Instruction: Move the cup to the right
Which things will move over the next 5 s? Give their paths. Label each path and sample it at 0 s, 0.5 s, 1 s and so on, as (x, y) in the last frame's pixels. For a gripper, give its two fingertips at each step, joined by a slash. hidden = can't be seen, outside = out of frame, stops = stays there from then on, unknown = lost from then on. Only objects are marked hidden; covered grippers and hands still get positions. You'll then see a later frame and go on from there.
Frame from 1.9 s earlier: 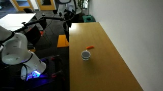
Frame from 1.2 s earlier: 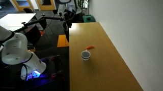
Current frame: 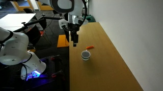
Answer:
gripper: (75, 46)/(73, 41) (83, 51)/(78, 45) (84, 52)/(79, 46) (87, 53)/(81, 48) (89, 57)/(84, 51) (87, 59)/(83, 53) (89, 59)/(85, 53) (89, 58)/(85, 53) (89, 58)/(85, 53) (89, 60)/(85, 55) (91, 60)/(86, 56)

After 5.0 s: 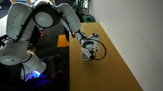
white cup with grey interior: (86, 55) (86, 55) (86, 55) (86, 55) (88, 56) (91, 58) (94, 61) (96, 62) hidden hidden hidden
gripper: (91, 60)/(86, 56) (91, 60)/(87, 56) (90, 59)/(88, 58) (90, 58)/(89, 58) (91, 59)/(91, 59) (94, 62)/(94, 61) (97, 65)/(97, 64) (99, 67)/(98, 66) (99, 67)/(99, 67) (100, 69)/(99, 68) (100, 70)/(100, 70)

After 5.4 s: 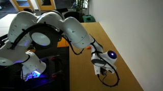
gripper: (101, 72)/(101, 71) (101, 75)/(101, 74) (102, 76)/(102, 76) (102, 77)/(102, 76) (104, 78)/(103, 74) (104, 75)/(103, 72) (101, 73)/(101, 69) (99, 71)/(99, 68) (96, 66)/(95, 61) (94, 59)/(92, 54) (91, 55)/(89, 50)

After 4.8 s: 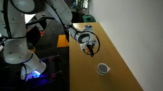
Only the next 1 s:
gripper: (92, 56)/(90, 51) (90, 54)/(88, 49) (90, 54)/(87, 49)

